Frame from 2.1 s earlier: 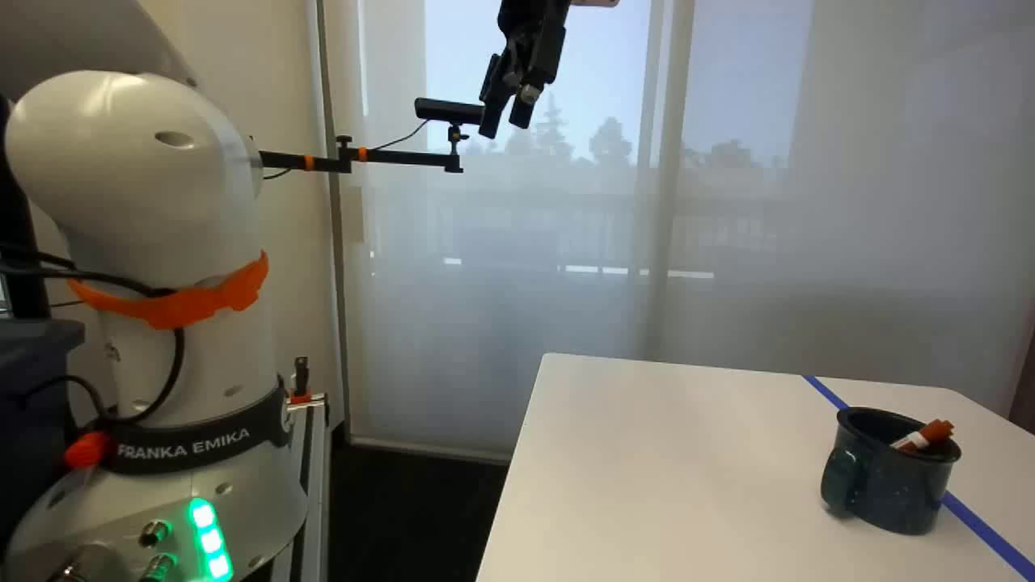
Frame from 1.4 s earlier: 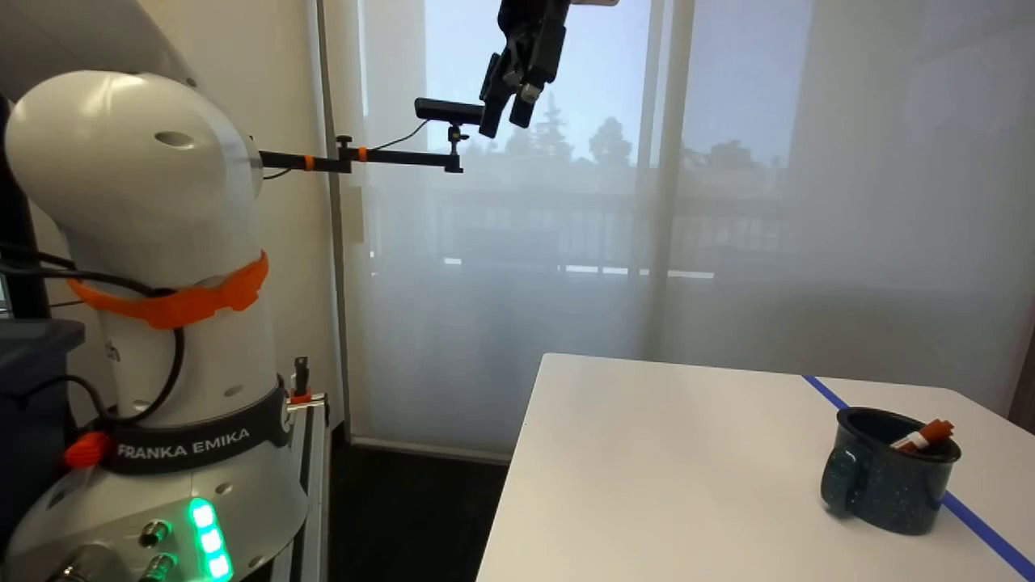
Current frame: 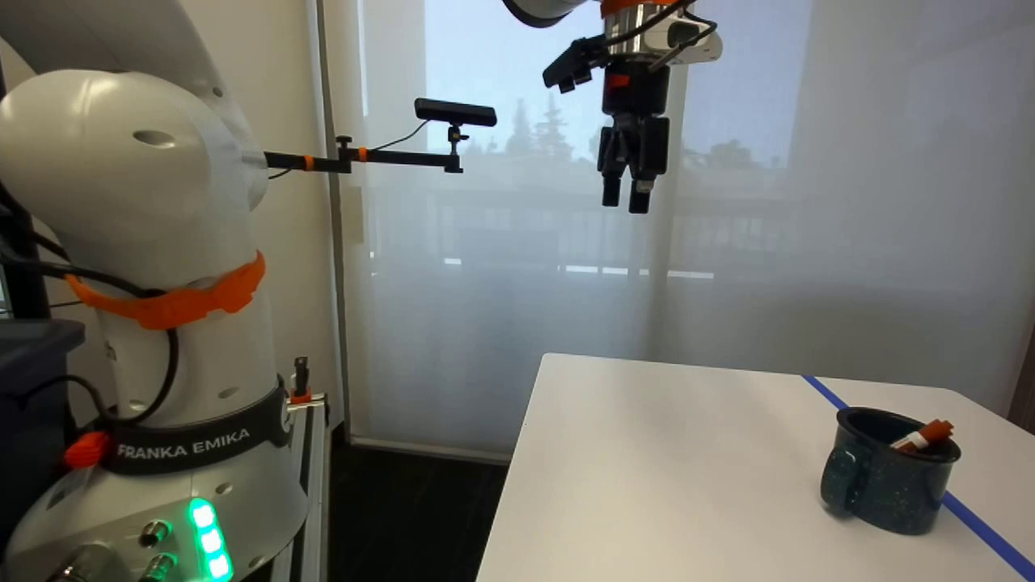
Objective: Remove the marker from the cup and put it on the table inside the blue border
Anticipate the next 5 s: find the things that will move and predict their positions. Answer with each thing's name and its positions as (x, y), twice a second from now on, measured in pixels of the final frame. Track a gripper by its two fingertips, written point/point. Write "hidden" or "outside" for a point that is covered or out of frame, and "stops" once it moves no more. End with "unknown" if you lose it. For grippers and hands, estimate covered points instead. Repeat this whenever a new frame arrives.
gripper: (639, 213)/(612, 207) (695, 234)/(668, 222) (731, 253)/(711, 232) (783, 280)/(767, 255) (841, 324)/(813, 304) (887, 335)/(847, 316) (877, 338)/(838, 319) (854, 337)/(821, 320) (872, 357)/(839, 338) (915, 390)/(873, 367) (949, 414)/(902, 388)

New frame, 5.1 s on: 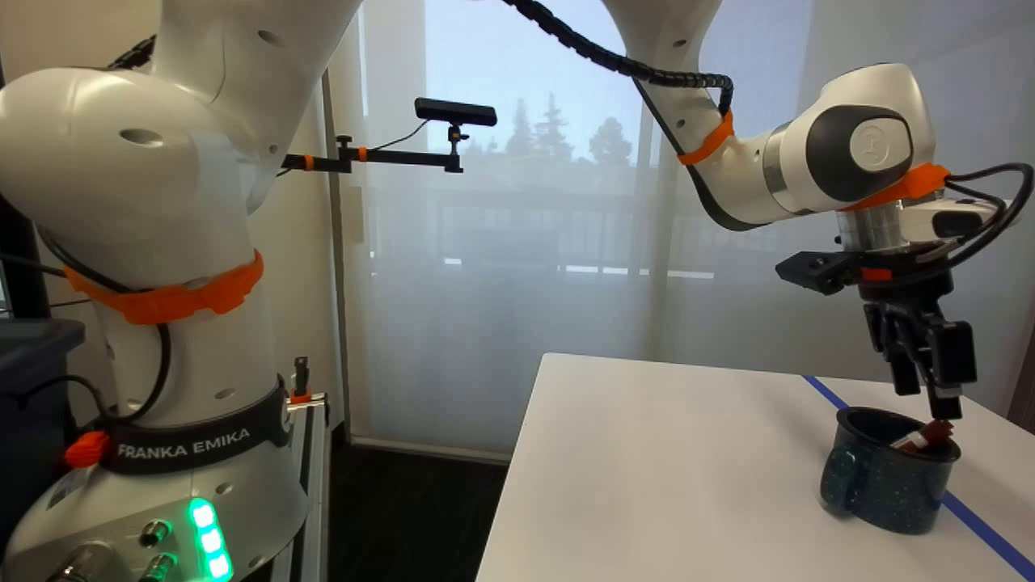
brown and white marker: (904, 448) (904, 448) (904, 448) (904, 448) (909, 450) (913, 452) (909, 451) (901, 450) (907, 436) (921, 408) (913, 414)
gripper: (950, 417)/(909, 393) (941, 426)/(913, 407) (934, 437)/(909, 417) (935, 437)/(912, 417) (946, 445)/(924, 424) (948, 447)/(928, 427) (944, 445)/(935, 435) (932, 441)/(923, 431) (948, 412)/(938, 404) (959, 374)/(949, 367) (952, 373)/(943, 365)

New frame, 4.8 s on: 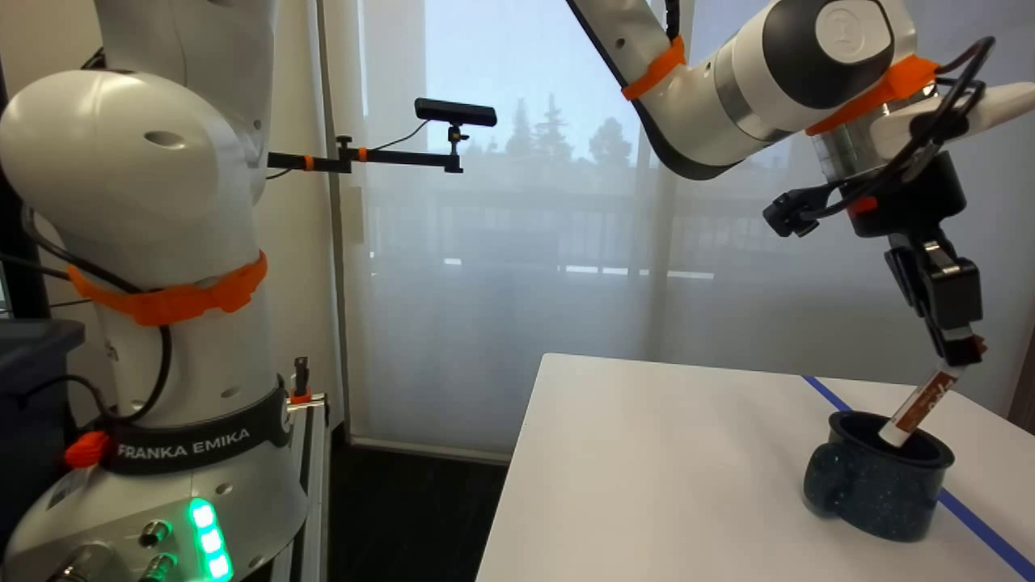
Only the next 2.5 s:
brown and white marker: (933, 393) (882, 446) (846, 493) (841, 528) (841, 555) (838, 574)
gripper: (967, 363)/(957, 356) (914, 413)/(908, 405) (876, 485)/(873, 474) (886, 524)/(883, 512) (897, 562)/(890, 526) (927, 564)/(911, 499)

